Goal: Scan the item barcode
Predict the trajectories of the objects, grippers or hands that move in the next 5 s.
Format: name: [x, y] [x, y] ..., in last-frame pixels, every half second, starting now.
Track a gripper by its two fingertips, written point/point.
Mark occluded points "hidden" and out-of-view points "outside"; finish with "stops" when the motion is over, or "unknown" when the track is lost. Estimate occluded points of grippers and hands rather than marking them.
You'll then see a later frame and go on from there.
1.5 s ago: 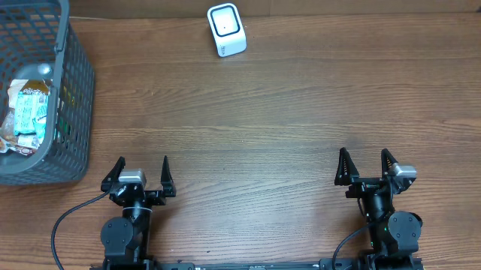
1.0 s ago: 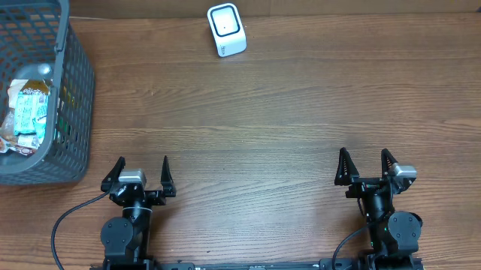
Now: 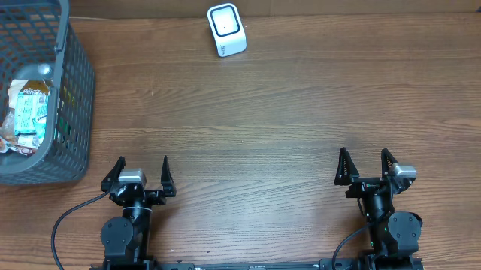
robot's left gripper: [124, 159]/[165, 158] [124, 159]/[165, 158] [124, 159]/[165, 158] [124, 159]/[165, 158] [124, 159]/[165, 158] [125, 158]/[166, 158] [79, 148]/[143, 156] [13, 45]/[100, 57] outside outside/[54, 11] outside/[10, 47]

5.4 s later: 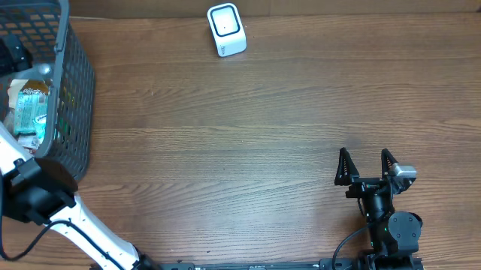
small yellow bottle with silver cap: [58, 86] [58, 86] [58, 86] [58, 86] [58, 86] [57, 84] [42, 66] [16, 36] [24, 13] [143, 38] [244, 83]
robot's left gripper: outside/[32, 57] [19, 71]/[54, 62] [38, 78]/[69, 69] [46, 82]/[70, 75] [45, 83]/[75, 74] [52, 81]/[69, 76] [53, 78]/[63, 75] [9, 50]/[22, 45] outside [133, 31]/[150, 29] [242, 72]/[256, 73]

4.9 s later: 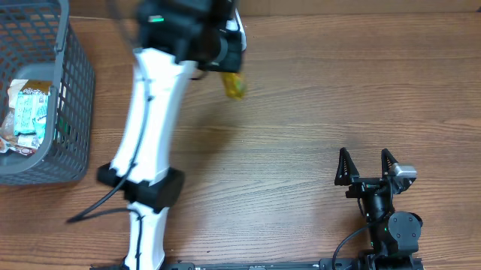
small yellow bottle with silver cap: [232, 77] [291, 106] [315, 107] [313, 117] [313, 123] stops
robot's left gripper: [228, 64]/[243, 64] [290, 92]/[303, 94] [310, 96]/[324, 98] [308, 107]/[321, 108] [307, 113]/[324, 115] [300, 113]/[337, 118] [286, 48]/[329, 50] [99, 32]/[146, 11] [22, 45]/[69, 17] outside/[23, 51] outside/[25, 95]

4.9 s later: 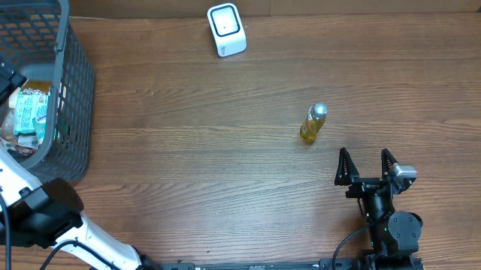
teal and white cup-shaped container: [50, 124] [50, 124] [50, 124] [50, 124] hidden hidden hidden [32, 110] [11, 48] [102, 43] [163, 74]
robot's left gripper: outside/[22, 87] [11, 140]/[41, 107] [26, 141]/[59, 115] [37, 142]/[69, 119] [45, 145]/[73, 124] [53, 144]/[73, 129] [51, 142]/[71, 127] [18, 112]/[40, 95] outside/[17, 36] [97, 44]/[124, 34] [182, 70]/[210, 64]

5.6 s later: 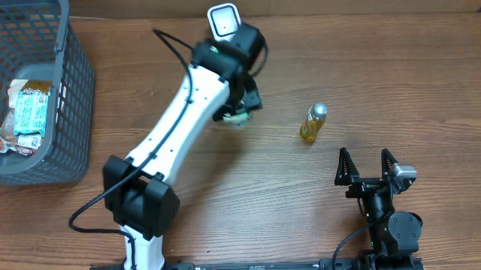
teal and white cup-shaped container: [237, 111] [251, 137] [250, 140] [250, 140] [259, 137] [266, 138] [267, 138] [270, 137] [272, 137] stops
robot's left gripper: [228, 116]/[252, 109] [240, 139]/[261, 132] [235, 145]/[263, 134] [236, 141]/[264, 133] [246, 136]/[271, 129] [254, 137]/[281, 131] [255, 137]/[282, 135] [257, 137]/[282, 135] [258, 139]/[292, 130] [248, 95]/[284, 87] [119, 3]/outside

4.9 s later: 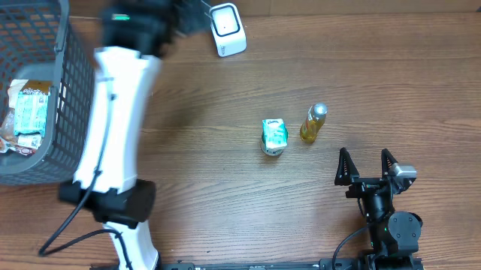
robot's left gripper: [162, 26]/[205, 14] outside outside/[3, 33] outside/[23, 93] outside/[39, 105] [3, 114]/[45, 109] [9, 116]/[49, 110] [15, 122]/[54, 118] [12, 123]/[52, 120] [12, 116]/[53, 116] [6, 114]/[47, 115]

